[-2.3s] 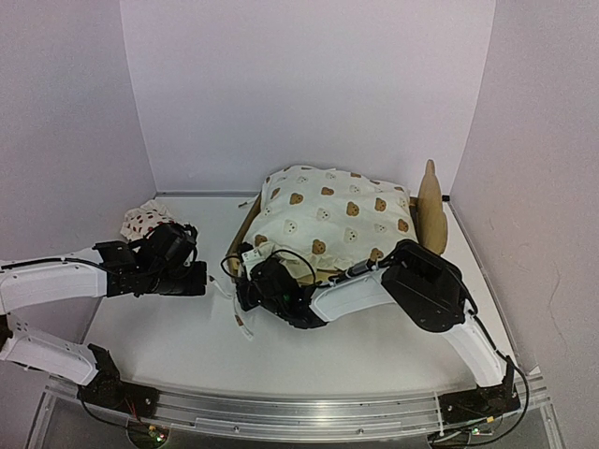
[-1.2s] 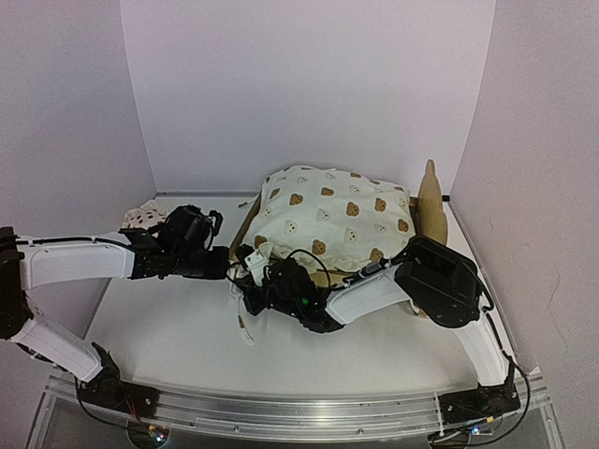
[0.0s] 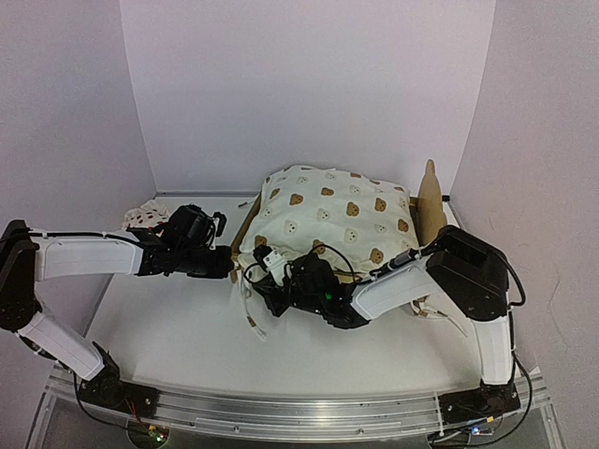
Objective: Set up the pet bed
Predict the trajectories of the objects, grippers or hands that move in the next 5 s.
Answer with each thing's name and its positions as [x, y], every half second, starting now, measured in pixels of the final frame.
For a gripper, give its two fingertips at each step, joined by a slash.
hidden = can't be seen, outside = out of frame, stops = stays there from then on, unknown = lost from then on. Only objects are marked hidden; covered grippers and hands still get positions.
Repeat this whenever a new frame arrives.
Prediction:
robot's left gripper: [232, 266]/[232, 266] [232, 266]/[232, 266] [232, 267]/[232, 267] [232, 267]/[232, 267] [234, 269]/[234, 269] [235, 267]/[235, 267] [236, 269]/[236, 269] [216, 268]/[237, 269] [225, 299]/[243, 302] [243, 309]/[250, 310] [236, 291]/[236, 291]
robot's right gripper: [255, 285]/[259, 281] [255, 286]/[260, 282] [248, 282]/[255, 277] [240, 279]/[249, 272] [235, 272]/[245, 265] [236, 270]/[245, 265] [241, 266]/[242, 266] [251, 275]/[251, 275] [253, 265]/[253, 265] [253, 263]/[253, 263] [261, 269]/[261, 269]

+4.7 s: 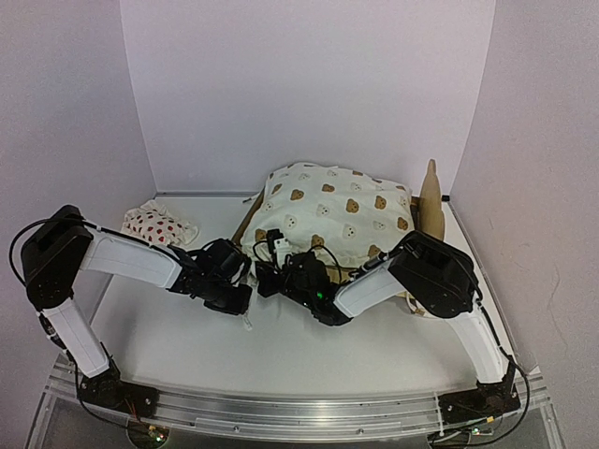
robot's left gripper: [246, 307]/[246, 307] [229, 278]/[229, 278] [214, 248]/[214, 248] [202, 234]/[202, 234] [195, 240]/[195, 240] [191, 245]/[191, 245] [174, 237]/[189, 234] [157, 217]/[191, 208] [255, 231]/[283, 239] [346, 250]/[369, 268] [375, 254]/[392, 276]
robot's right gripper: [254, 264]/[254, 264] [266, 271]/[266, 271] [273, 272]/[273, 272] [278, 277]/[278, 277] [282, 278]/[282, 278] [282, 278]/[283, 277] [254, 293]/[262, 285] [230, 269]/[249, 256] [364, 267]/[391, 251] [427, 247]/[457, 240] [432, 249]/[444, 248]

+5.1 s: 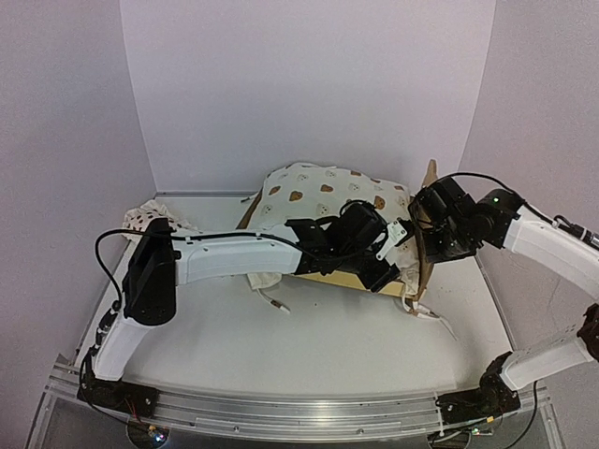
bear-print cushion with ties: [329, 223] [331, 223] [331, 221] [330, 221] [330, 221] [330, 221] [330, 221] [330, 221] [328, 219] [322, 217] [319, 216]
robot's left gripper: [379, 255]/[396, 277] [397, 262]/[410, 285] [403, 270]/[403, 271] [398, 258]/[398, 258] [385, 198]/[394, 206] [391, 253]/[406, 272] [402, 255]/[415, 272] [403, 268]/[412, 278] [409, 269]/[409, 269] [403, 216]/[403, 216] [385, 200]/[385, 200]
robot's right gripper: [434, 249]/[442, 248] [438, 249]/[449, 248] [440, 249]/[454, 248] [439, 251]/[454, 249] [426, 259]/[442, 256] [451, 238]/[473, 238] [453, 240]/[474, 240] [453, 243]/[475, 243] [453, 244]/[474, 244] [429, 253]/[447, 250] [403, 259]/[416, 256]

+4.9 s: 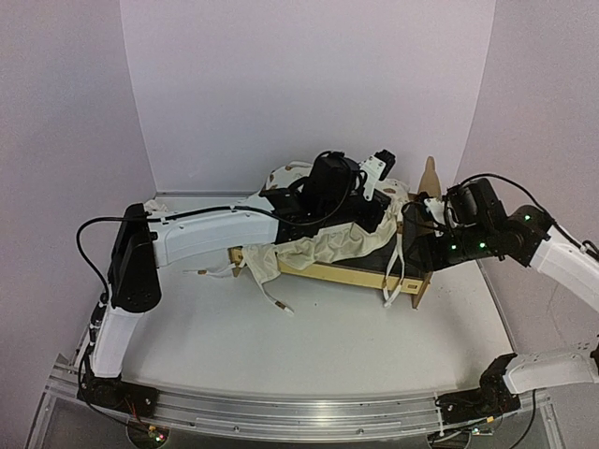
robot's left gripper: [387, 201]/[387, 201] [378, 191]/[378, 191] [377, 191]/[377, 191] [377, 191]/[377, 191] [377, 191]/[377, 191] [376, 193]/[376, 193] [365, 196]/[365, 196] stops
robot's right gripper: [405, 258]/[419, 254] [393, 266]/[406, 262] [390, 268]/[397, 266] [390, 271]/[400, 267] [392, 268]/[392, 268] [379, 264]/[379, 264] [350, 273]/[351, 273] [363, 272]/[373, 269] [376, 276]/[386, 273] [370, 271]/[379, 269] [372, 269]/[372, 269]

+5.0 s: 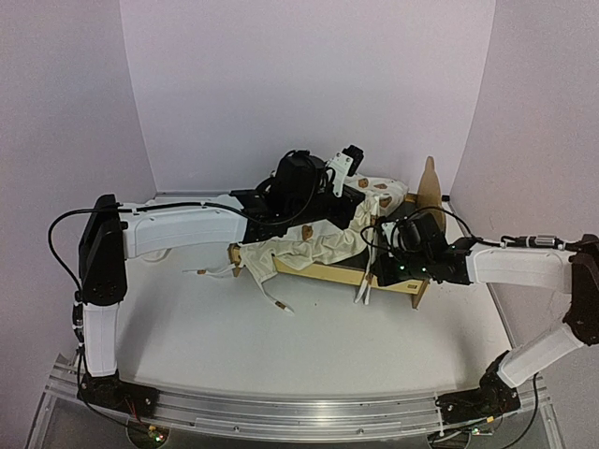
robot's left gripper: [361, 197]/[361, 197] [361, 198]/[361, 198] [361, 198]/[361, 198] [361, 198]/[361, 198] [362, 198]/[362, 198] [364, 200]/[364, 200] [365, 202]/[365, 202] [361, 205]/[361, 205] [359, 208]/[359, 208] [357, 210]/[357, 210] [360, 201]/[360, 201]
robot's right gripper: [372, 269]/[372, 269] [381, 243]/[381, 243] [394, 228]/[394, 228] [398, 239]/[398, 239] [396, 250]/[396, 250] [397, 267]/[397, 267] [390, 270]/[403, 272] [391, 265]/[409, 267] [386, 325]/[402, 318] [380, 304]/[400, 297] [374, 294]/[396, 288]

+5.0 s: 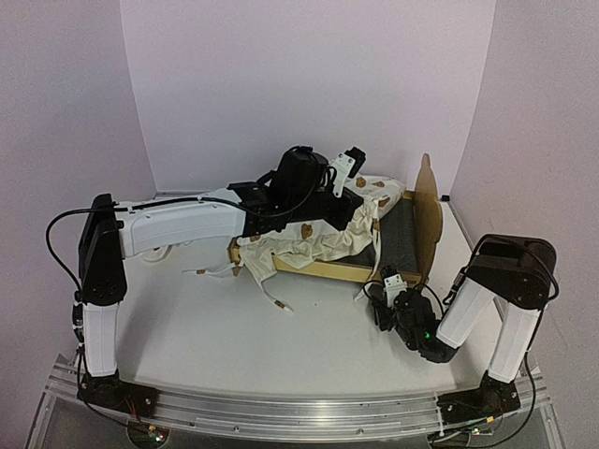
bear-print cushion with ties: [313, 215] [312, 214] [312, 213] [312, 213] [312, 213] [315, 215] [316, 215] [323, 218] stops
robot's left gripper: [360, 202]/[360, 202] [360, 201]/[360, 201] [360, 200]/[360, 200] [359, 200]/[359, 200] [358, 201]/[358, 201] [357, 213]/[357, 213] [343, 230]/[345, 231] [336, 227]/[338, 228] [328, 235]/[337, 240] [320, 265]/[334, 275] [332, 276]/[348, 286]
robot's right gripper: [374, 295]/[394, 288] [379, 286]/[401, 285] [376, 279]/[377, 279] [385, 287]/[385, 287] [382, 285]/[396, 285] [401, 266]/[421, 269] [413, 250]/[440, 253] [411, 253]/[435, 253] [421, 249]/[432, 249] [426, 249]/[428, 249] [427, 238]/[429, 238]

